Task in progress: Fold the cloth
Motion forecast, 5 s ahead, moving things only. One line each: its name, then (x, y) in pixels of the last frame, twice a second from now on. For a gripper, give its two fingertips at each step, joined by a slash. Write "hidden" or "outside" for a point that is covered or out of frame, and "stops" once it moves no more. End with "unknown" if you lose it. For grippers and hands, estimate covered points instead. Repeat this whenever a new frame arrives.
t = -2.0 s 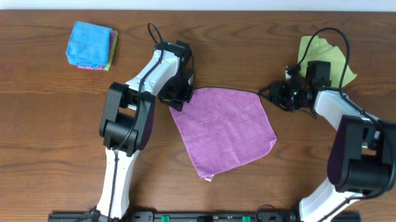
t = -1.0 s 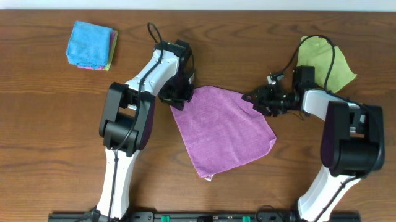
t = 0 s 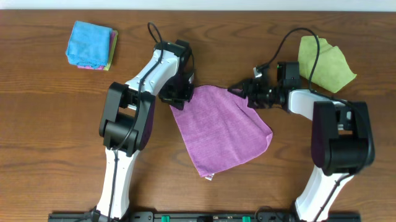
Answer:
purple cloth: (219, 128) (223, 126) (223, 126) (223, 125) (223, 125) (223, 125) (223, 125) (223, 125) (220, 121) (214, 115) (199, 107)
robot's left gripper: (182, 109)/(182, 109) (182, 109)/(182, 109) (182, 109)/(182, 109) (186, 92)/(187, 92) (218, 106)/(219, 107) (211, 130)/(211, 130) (210, 109)/(210, 109) (208, 110)/(208, 110) (199, 104)/(199, 104) (194, 94)/(194, 94) (173, 87)/(174, 87)
robot's right gripper: (229, 88)/(236, 95) (232, 61)/(234, 66) (251, 64)/(251, 72) (252, 62)/(256, 70) (261, 39)/(271, 48) (283, 45)/(294, 53) (290, 42)/(304, 46) (298, 45)/(316, 48) (297, 50)/(315, 53) (297, 52)/(315, 56) (262, 55)/(278, 56)

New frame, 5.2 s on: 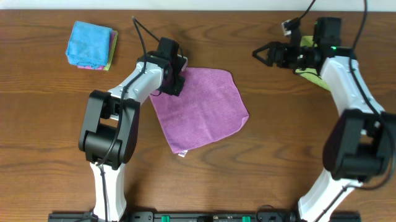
purple cloth: (199, 107) (200, 111) (200, 112) (200, 112) (200, 114) (199, 121) (197, 128) (197, 132) stops
robot's left gripper: (174, 89)/(174, 89) (183, 92)/(184, 93) (216, 102)/(216, 103) (230, 122)/(230, 122) (214, 127)/(214, 127) (203, 150)/(203, 150) (197, 157)/(198, 158) (198, 156)/(198, 156) stops
robot's right gripper: (252, 54)/(265, 57) (237, 65)/(247, 70) (258, 65)/(266, 72) (291, 59)/(299, 66) (292, 61)/(300, 67) (291, 63)/(299, 70) (264, 81)/(275, 85) (243, 103)/(250, 109) (228, 102)/(237, 106) (229, 109)/(240, 114) (215, 107)/(225, 113)

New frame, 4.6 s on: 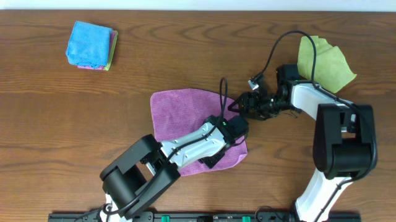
robot's left gripper: (199, 154)/(199, 155) (199, 155)/(200, 155) (199, 155)/(200, 155) (199, 155)/(200, 155) (202, 124)/(203, 124) (167, 101)/(168, 101) (166, 102)/(167, 102) (153, 111)/(154, 111) (159, 117)/(160, 117) (159, 119)/(159, 119) (158, 121)/(159, 121)
robot's right gripper: (229, 108)/(240, 114) (213, 103)/(224, 110) (212, 80)/(221, 85) (229, 66)/(235, 71) (250, 58)/(252, 63) (268, 23)/(277, 30) (264, 38)/(270, 38) (237, 82)/(237, 82) (213, 92)/(213, 92) (213, 95)/(213, 95) (213, 100)/(213, 100)

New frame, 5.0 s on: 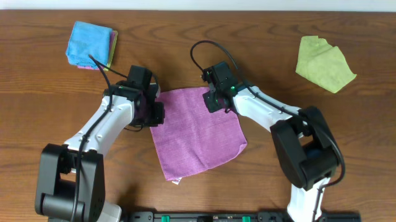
purple cloth: (194, 130) (192, 134) (192, 134) (192, 133) (192, 132) (193, 125) (195, 116) (198, 112) stops
robot's left gripper: (158, 121)/(159, 121) (158, 121)/(159, 121) (158, 121)/(159, 121) (158, 114)/(159, 114) (155, 113)/(155, 113) (158, 100)/(158, 100) (164, 85)/(165, 85) stops
robot's right gripper: (213, 100)/(213, 100) (198, 116)/(198, 116) (204, 112)/(204, 112) (205, 106)/(205, 106) (207, 105)/(207, 105) (212, 103)/(212, 103) (223, 88)/(223, 88) (222, 87)/(222, 87) (221, 78)/(221, 78) (228, 78)/(228, 78) (227, 82)/(227, 82)

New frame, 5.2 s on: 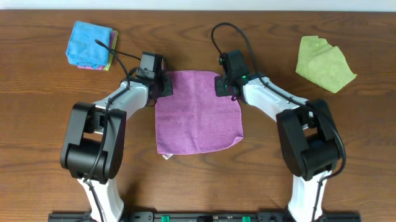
robot's left gripper: (164, 87)/(164, 87) (164, 88)/(164, 88) (163, 91)/(163, 91) (162, 93)/(163, 93) (162, 93)/(163, 93) (162, 94)/(162, 94) (162, 95)/(162, 95) (162, 95)/(162, 95) (162, 95)/(162, 95) (162, 96)/(162, 96) (162, 98)/(163, 98)
robot's right gripper: (223, 85)/(223, 85) (208, 94)/(208, 94) (202, 93)/(218, 90) (201, 92)/(227, 87) (217, 81)/(244, 78) (229, 85)/(251, 90) (220, 88)/(234, 96) (216, 67)/(228, 73) (219, 52)/(231, 57) (226, 63)/(237, 72) (234, 69)/(246, 81)

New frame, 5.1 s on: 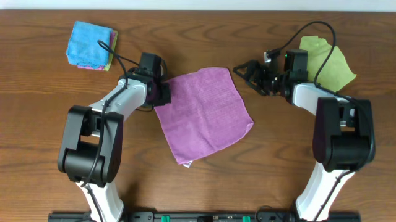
purple cloth: (202, 113) (203, 114) (203, 114) (203, 114) (203, 114) (203, 114) (203, 113) (200, 112) (193, 113) (190, 113) (190, 113)
robot's left gripper: (163, 100)/(163, 100) (164, 93)/(165, 93) (167, 97)/(167, 97) (161, 99)/(162, 99) (164, 103)/(165, 103) (165, 102)/(165, 102) (166, 99)/(166, 99) (169, 90)/(169, 90) (161, 86)/(161, 86) (160, 86)/(160, 86) (156, 77)/(156, 77)
robot's right gripper: (234, 69)/(246, 81) (240, 72)/(245, 77) (258, 59)/(258, 59) (252, 103)/(252, 103) (250, 122)/(250, 122) (246, 131)/(246, 131) (248, 134)/(248, 134) (225, 143)/(225, 143) (218, 148)/(218, 148) stops

